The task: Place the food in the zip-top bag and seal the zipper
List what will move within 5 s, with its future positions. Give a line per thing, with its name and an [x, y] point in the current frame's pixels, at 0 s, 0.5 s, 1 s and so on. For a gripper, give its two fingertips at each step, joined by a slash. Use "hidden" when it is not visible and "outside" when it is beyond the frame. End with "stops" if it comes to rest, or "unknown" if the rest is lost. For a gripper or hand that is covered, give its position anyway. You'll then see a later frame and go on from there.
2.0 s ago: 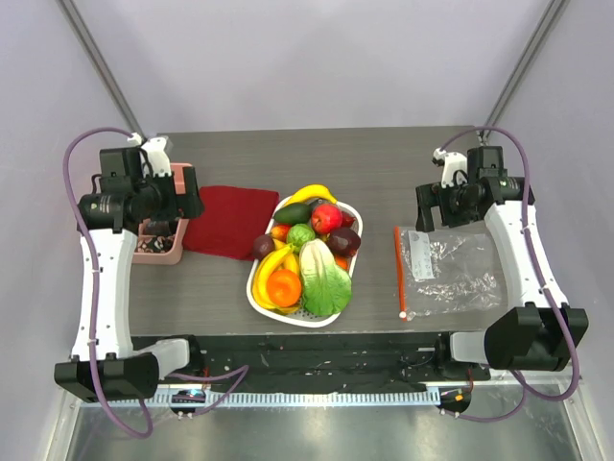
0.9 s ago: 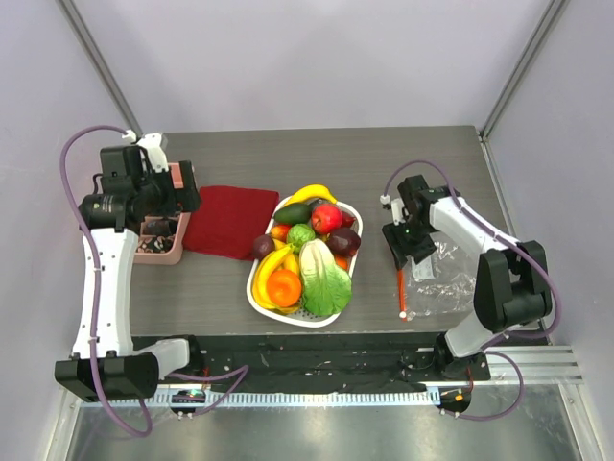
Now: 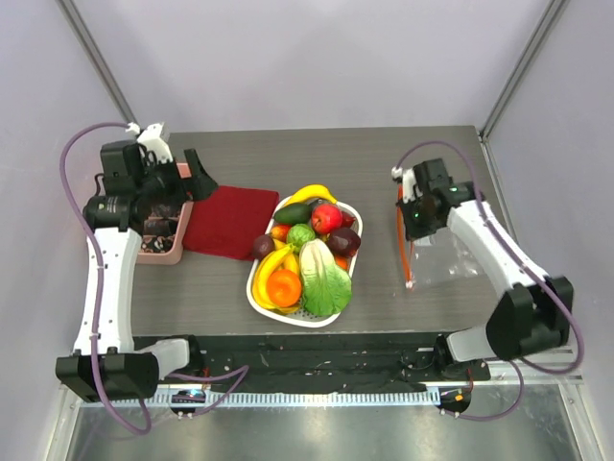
clear zip-top bag with orange zipper: [437, 240] [402, 207] [408, 214] [407, 219] [408, 222] [406, 218] [407, 221] [416, 230] [419, 236] stops
robot's left gripper: [186, 188]/[218, 183] [313, 175]/[337, 185] [386, 209]/[407, 218] [391, 207]/[391, 207] [390, 209]/[390, 209] [377, 205]/[378, 204] [358, 208]/[360, 208] [341, 201]/[362, 216] [281, 201]/[297, 224] [288, 266]/[281, 304] [300, 272]/[280, 301]
robot's right gripper: [410, 238]/[410, 238] [418, 217]/[418, 217] [409, 220]/[409, 220] [416, 223]/[416, 223] [413, 229]/[419, 229] [422, 223]/[422, 223] [431, 224]/[431, 224] [430, 233]/[430, 233] [424, 238]/[424, 238] stops

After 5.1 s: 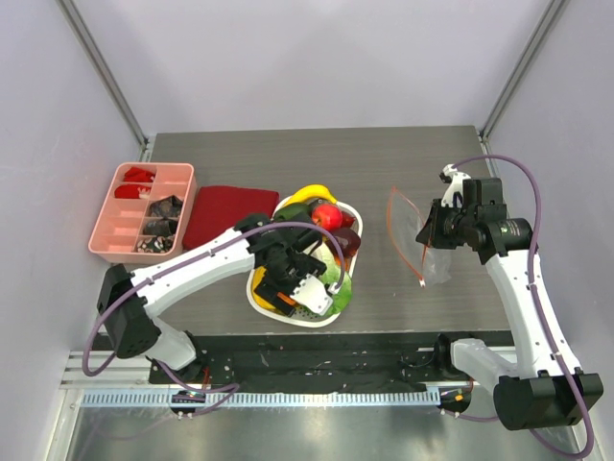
clear zip-top bag with orange zipper: [418, 237] [418, 237] [418, 237] [417, 238] [412, 242] [405, 251] [406, 248] [399, 237] stops
orange: [284, 287] [285, 289] [284, 290] [298, 280] [373, 227] [396, 215] [407, 245] [396, 248] [392, 249] stops
robot's left gripper: [297, 275]/[277, 301] [297, 275]/[276, 299] [296, 279]/[277, 301] [303, 273]/[290, 290] [370, 207]/[379, 228] [376, 206]/[395, 214] [367, 209]/[397, 228] [333, 240]/[325, 283] [336, 286]/[302, 304] [340, 289]/[305, 300] [330, 293]/[311, 298]
robot's right gripper: [420, 238]/[420, 238] [420, 238]/[420, 238] [420, 238]/[420, 238] [420, 238]/[420, 238] [413, 238]/[413, 238] stops

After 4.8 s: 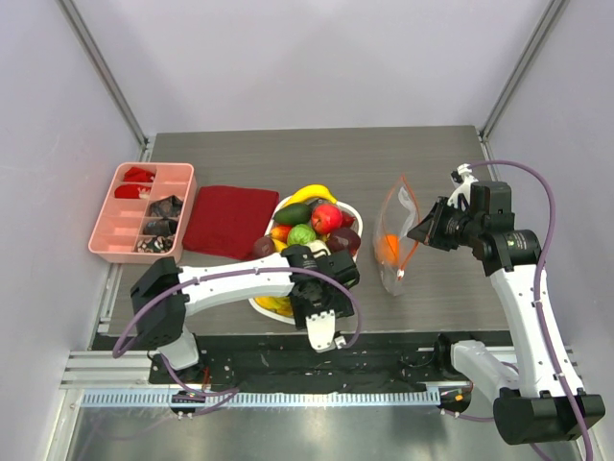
clear zip-top bag with orange zipper: [395, 237] [395, 237] [395, 237] [390, 238] [380, 247] [378, 249] [378, 250] [377, 254] [372, 262] [374, 266] [371, 272]
orange: [390, 250] [390, 250] [390, 250] [386, 254] [374, 252] [372, 250] [372, 252] [375, 255] [378, 260] [386, 264] [382, 275]
green lettuce head: [324, 279] [324, 279] [327, 266] [336, 251] [369, 198] [412, 186] [397, 197] [382, 214] [372, 239] [366, 253] [359, 263]
orange: hidden hidden hidden [311, 306] [314, 305] [319, 301] stops
large dark maroon fruit: [343, 241] [343, 241] hidden [324, 273] stops
robot's left gripper: [337, 290]/[307, 299] [320, 298]/[318, 298] [323, 290]/[320, 291] [340, 262]/[337, 265] [364, 191]/[365, 194] [412, 162]/[414, 163] [385, 189]/[388, 190] [389, 205]/[392, 207] [376, 227]/[377, 230] [379, 242]/[379, 245] [372, 261]/[371, 264]
robot's right gripper: [411, 234]/[411, 234] [411, 234]/[411, 234] [410, 234]/[410, 234] [400, 225]/[400, 225] [396, 240]/[396, 240] [397, 236]/[397, 236] [399, 235]/[399, 235] [398, 230]/[398, 230] [399, 233]/[400, 233] [400, 234]/[400, 234] [393, 238]/[394, 238]

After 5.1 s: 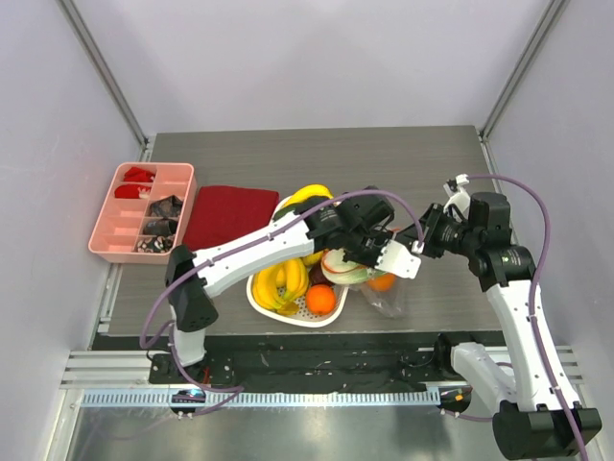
clear zip-top bag with orange zipper: [370, 274] [371, 265] [380, 257] [382, 251] [377, 247] [379, 256] [379, 255] [381, 251] [378, 261] stops
orange: [381, 278] [383, 273] [394, 266] [393, 256] [388, 257] [401, 272] [397, 267] hidden hidden hidden hidden
green lettuce head: [357, 265] [361, 252] [368, 245] [370, 240] [373, 236] [376, 252] [375, 252] [377, 262] [380, 273] stops
robot's left gripper: [374, 258]/[372, 261] [372, 239]/[373, 241] [371, 227]/[374, 227] [371, 218]/[374, 217] [360, 219]/[382, 214] [334, 203]/[355, 206] [328, 221]/[343, 224] [376, 229]/[376, 229] [343, 213]/[361, 221] [276, 222]/[295, 245] [256, 262]/[274, 283]
robot's right gripper: [393, 238]/[393, 238] [397, 235]/[397, 235] [394, 231]/[394, 231] [392, 234]/[392, 234] [385, 225]/[385, 225] [387, 223]/[387, 224] [387, 224]/[387, 224] [395, 243]/[395, 243] stops

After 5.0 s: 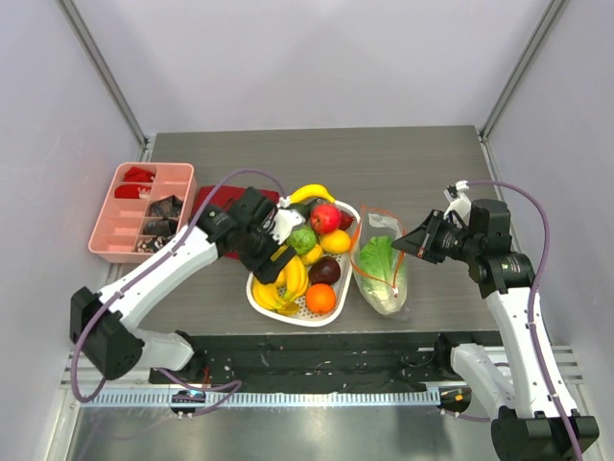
clear zip-top bag with orange zipper: [380, 261] [380, 261] [380, 261] [380, 262] [382, 264] [383, 267] [381, 274] [378, 274] [378, 266] [379, 265] [381, 261]
yellow banana bunch: [270, 279] [271, 279] [284, 267] [355, 228] [360, 242] [365, 256] [361, 271] [361, 265] [364, 258] stops
robot's left gripper: [257, 259]/[275, 280] [267, 265]/[277, 273] [268, 252]/[275, 259] [352, 210]/[360, 219] [370, 224]/[376, 235] [362, 220]/[368, 229] [361, 246]/[368, 255] [351, 249]/[362, 260] [316, 235]/[333, 248] [340, 260]/[340, 260] [376, 250]/[376, 250]

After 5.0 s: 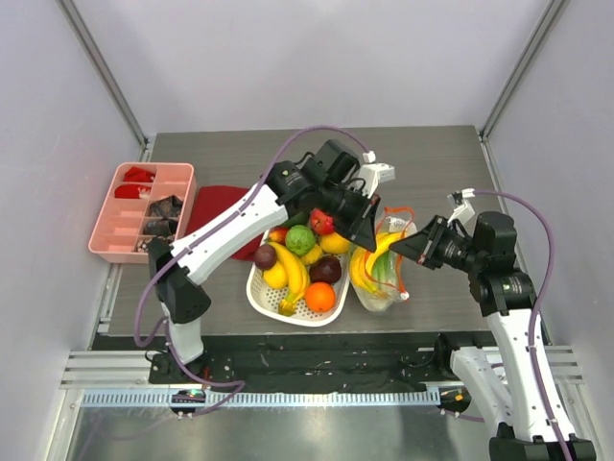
clear zip-top bag with orange zipper: [382, 261] [372, 261] [374, 261] [383, 268] [384, 268] [384, 268] [384, 268] [384, 268] [385, 272] stops
green lettuce head: [381, 272] [379, 275] [386, 275] [396, 277] stops
yellow banana bunch: [368, 261] [362, 258] [365, 263] [368, 269] [368, 270] stops
small dark purple round fruit: [265, 256] [265, 256] [265, 256] [265, 256] [265, 257] [265, 258] [281, 248] [367, 261] [378, 278] [378, 279] hidden
robot's left gripper: [375, 248]/[376, 248] [345, 237]/[345, 237] [318, 220]/[338, 237] [247, 239]/[269, 259] [253, 241]/[274, 257] [260, 250]/[275, 260] [273, 231]/[287, 242] [363, 249]/[375, 263] [362, 256]/[387, 270] [346, 254]/[352, 290] [367, 289]/[361, 316]

